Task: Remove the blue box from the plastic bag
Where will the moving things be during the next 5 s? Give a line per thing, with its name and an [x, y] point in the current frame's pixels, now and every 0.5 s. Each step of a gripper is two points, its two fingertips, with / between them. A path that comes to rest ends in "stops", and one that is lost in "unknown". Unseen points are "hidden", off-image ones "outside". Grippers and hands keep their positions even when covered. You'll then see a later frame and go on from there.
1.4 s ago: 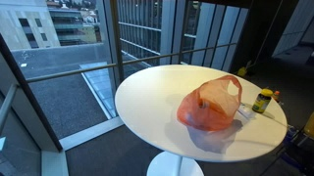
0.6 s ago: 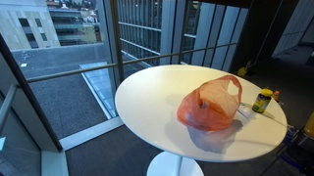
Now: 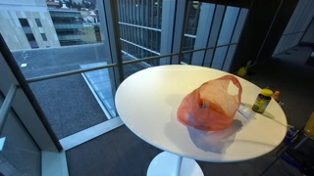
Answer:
gripper: outside/[311, 67] [299, 61]/[288, 66] [271, 64]/[259, 70] [247, 76]/[235, 83] [236, 85]/[223, 91] [235, 86]/[222, 93] [230, 92]/[218, 99] [226, 101]/[215, 109] [222, 104]/[211, 113] [217, 104]/[206, 113] [211, 105]/[199, 114]

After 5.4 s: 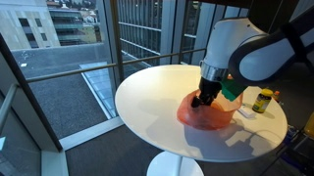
blue box: [199, 116] [200, 116] [201, 115] [206, 109] [212, 103] [219, 95] [228, 84] [236, 74] [241, 74] [242, 84] [239, 93]
gripper: [207, 107]/[196, 116] [207, 110]/[195, 119] [204, 112]/[196, 118] [209, 105]/[201, 111] [217, 97]/[209, 104] [223, 91]/[216, 97] [234, 74]/[226, 80] [243, 66]/[234, 70] [249, 70]/[239, 73] [248, 82]/[238, 85] [244, 90]/[235, 93]

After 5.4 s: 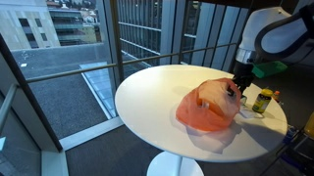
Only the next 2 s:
gripper: [239, 95]/[230, 98] [237, 99]/[227, 102] [239, 96]/[226, 100] [247, 86]/[233, 90] [255, 77]/[242, 81]

